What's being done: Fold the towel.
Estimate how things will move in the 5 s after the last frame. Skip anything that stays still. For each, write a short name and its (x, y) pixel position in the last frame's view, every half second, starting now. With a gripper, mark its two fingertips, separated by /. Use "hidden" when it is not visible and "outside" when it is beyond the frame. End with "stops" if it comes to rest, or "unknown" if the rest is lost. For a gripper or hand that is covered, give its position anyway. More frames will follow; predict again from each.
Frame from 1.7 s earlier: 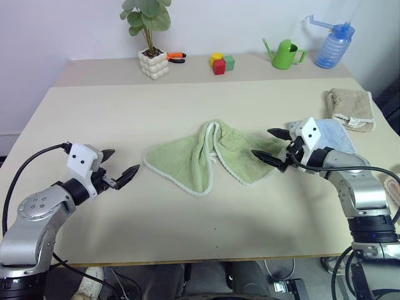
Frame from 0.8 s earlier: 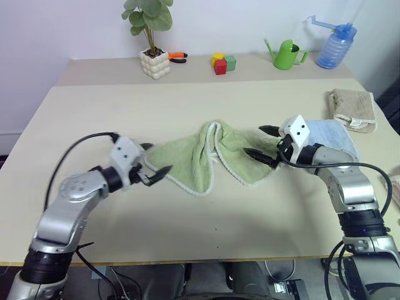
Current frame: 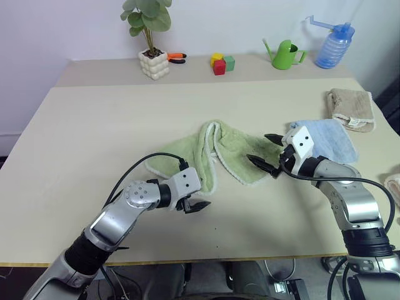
light green towel: (216, 156) (218, 154) (221, 152) (215, 128) (204, 87) (198, 98) (195, 156) (194, 160) stops
left gripper: (198, 184)/(211, 202) (185, 172)/(194, 183) (172, 160)/(177, 164) (145, 121)/(149, 124) (105, 58)/(109, 60) (91, 82)/(96, 84) (101, 160)/(106, 162) (103, 160)/(108, 162) (108, 156)/(116, 160) (100, 153)/(117, 159) (149, 150)/(167, 166)
right gripper: (264, 135)/(246, 155) (259, 150)/(244, 173) (254, 166)/(241, 191) (269, 132)/(261, 146) (299, 69)/(294, 76) (303, 78)/(299, 83) (287, 150)/(283, 155) (282, 148)/(279, 152) (274, 141)/(270, 148) (280, 133)/(269, 148) (284, 156)/(267, 165)

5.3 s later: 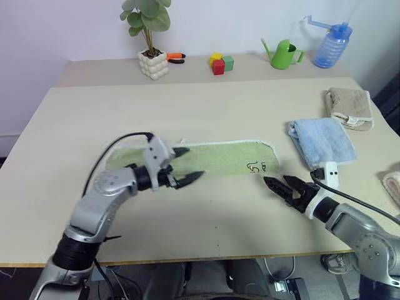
light green towel: (193, 161) (193, 161) (216, 157) (203, 160) (200, 161) stops
left gripper: (190, 149)/(204, 172) (196, 157)/(210, 180) (195, 161)/(209, 182) (198, 158)/(212, 180) (192, 156)/(207, 178) (171, 148)/(189, 166) (150, 162)/(170, 175) (143, 171)/(158, 175) (147, 172)/(148, 166) (149, 179)/(151, 173) (147, 172)/(149, 167)
right gripper: (283, 176)/(263, 178) (262, 157)/(263, 161) (294, 148)/(295, 152) (245, 149)/(242, 153) (229, 156)/(225, 164) (245, 136)/(243, 139) (229, 151)/(227, 154) (227, 142)/(219, 158) (223, 133)/(213, 161) stops

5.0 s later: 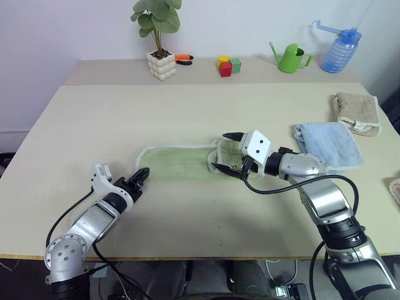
light green towel: (199, 162) (163, 156) (177, 154) (185, 159) (182, 160) (183, 160) (184, 162) (181, 157) (160, 139) (89, 129) (64, 151)
left gripper: (147, 172)/(149, 167) (102, 147)/(102, 142) (173, 145)/(177, 145) (205, 168)/(209, 169) (176, 137)/(187, 148) (170, 146)/(173, 149) (166, 155)/(172, 156) (143, 159)/(158, 155) (141, 145)/(147, 141) (87, 138)/(88, 135) (56, 153)/(66, 144)
right gripper: (223, 135)/(211, 163) (227, 151)/(217, 179) (226, 149)/(216, 178) (227, 149)/(217, 177) (233, 149)/(225, 170) (208, 144)/(207, 148) (208, 157)/(205, 165) (222, 148)/(210, 173) (222, 148)/(211, 175) (221, 147)/(209, 175) (222, 144)/(210, 169)

